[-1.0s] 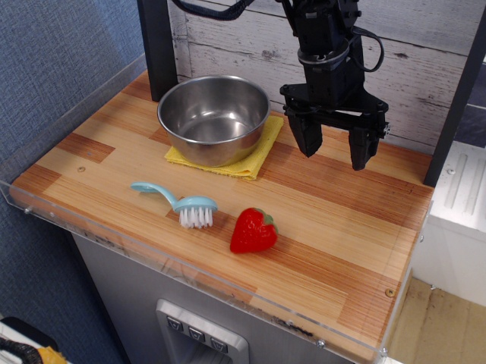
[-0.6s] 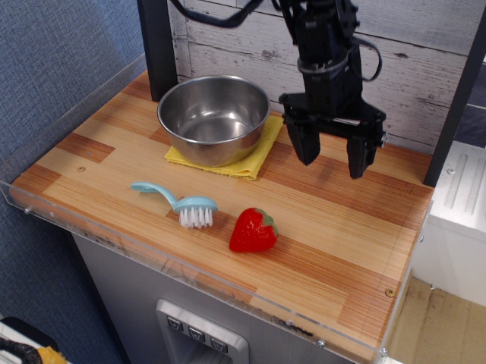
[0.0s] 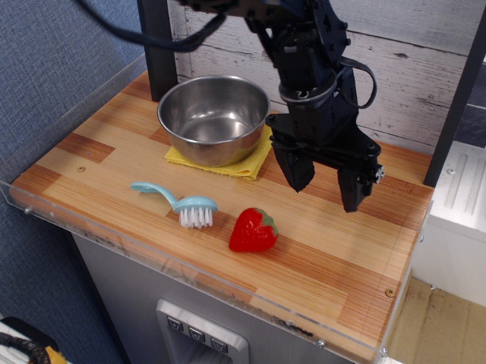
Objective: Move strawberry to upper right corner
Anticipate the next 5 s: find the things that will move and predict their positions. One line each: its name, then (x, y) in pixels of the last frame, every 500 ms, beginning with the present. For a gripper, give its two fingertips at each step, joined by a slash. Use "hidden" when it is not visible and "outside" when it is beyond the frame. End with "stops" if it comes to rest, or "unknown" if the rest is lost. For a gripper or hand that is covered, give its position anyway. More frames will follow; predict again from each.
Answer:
red toy strawberry: (254, 231) (254, 231) (254, 231) (255, 234) (260, 246) (265, 247) (265, 241) (277, 195) (293, 144) (326, 156) (359, 168)
black robot gripper: (298, 190)/(350, 211) (271, 206)/(320, 232) (232, 215)/(276, 243) (233, 224)/(276, 250) (237, 236)/(280, 262) (246, 244)/(288, 270) (246, 238)/(287, 263) (258, 193)/(301, 216) (273, 146)/(317, 162) (305, 159)/(350, 174) (336, 172)/(383, 187)

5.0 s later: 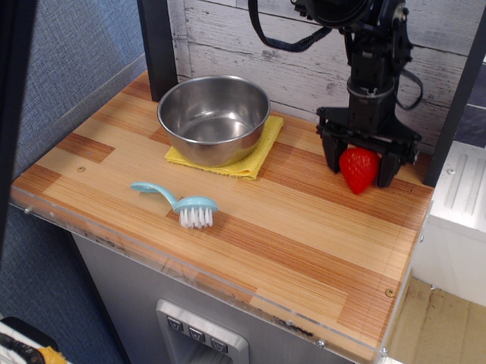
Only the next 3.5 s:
red toy strawberry: (359, 168) (363, 180) stops
black robot gripper: (336, 172)/(383, 187) (338, 136)/(392, 155) (342, 100)/(401, 121) (332, 105)/(401, 127) (280, 112)/(346, 134) (251, 114)/(312, 135) stops

